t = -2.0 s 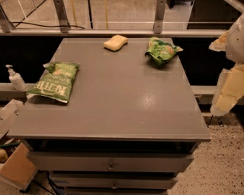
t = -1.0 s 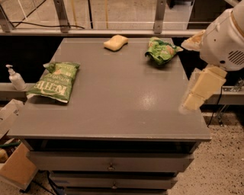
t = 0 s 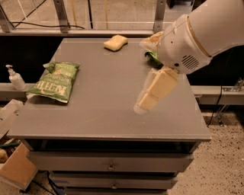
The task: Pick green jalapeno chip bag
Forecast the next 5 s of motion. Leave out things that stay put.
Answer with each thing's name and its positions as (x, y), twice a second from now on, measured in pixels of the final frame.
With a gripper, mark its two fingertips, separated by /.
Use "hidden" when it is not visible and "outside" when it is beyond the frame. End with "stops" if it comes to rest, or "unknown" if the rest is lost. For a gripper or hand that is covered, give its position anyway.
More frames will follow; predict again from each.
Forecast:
green Kettle jalapeno chip bag: (56, 82) (56, 82) (56, 82) (56, 82) (56, 82) (56, 82) (56, 82) (54, 78) (52, 76) (51, 72) (53, 71)
robot gripper with beige fingers: (138, 111)/(141, 44) (128, 110)/(130, 44) (105, 112)/(107, 50) (89, 109)/(95, 53) (75, 107)/(86, 55) (68, 104)/(82, 56) (65, 102)/(80, 58) (56, 100)/(74, 59) (51, 97)/(70, 61) (56, 89)/(64, 73) (64, 84)/(67, 78)

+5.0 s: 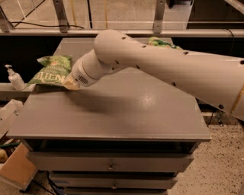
green Kettle jalapeno chip bag: (53, 71) (56, 74) (59, 75) (59, 76) (59, 77) (60, 80) stops
robot gripper with beige fingers: (64, 84)/(67, 78) (68, 84)/(70, 79) (71, 83)/(73, 79) (72, 83)/(74, 79) (71, 83)/(74, 80) (66, 100)/(83, 65) (64, 106)/(87, 60) (63, 104)/(85, 56) (63, 104)/(83, 54) (64, 103)/(80, 56) (61, 102)/(78, 57)

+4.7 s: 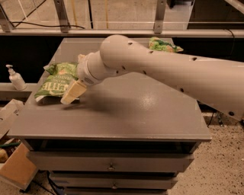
green Kettle jalapeno chip bag: (60, 82) (59, 80) (57, 79) (56, 78) (55, 79) (53, 81) (48, 82) (45, 83) (48, 77) (51, 68) (51, 54)
robot gripper with beige fingers: (64, 102)/(80, 56) (60, 102)/(77, 58) (56, 101)/(75, 59) (53, 101)/(73, 60) (51, 102)/(71, 63) (51, 102)/(69, 67) (51, 100)/(64, 74) (52, 95)/(58, 83) (55, 85)/(59, 80) (59, 73)/(61, 69) (60, 59)/(63, 54)

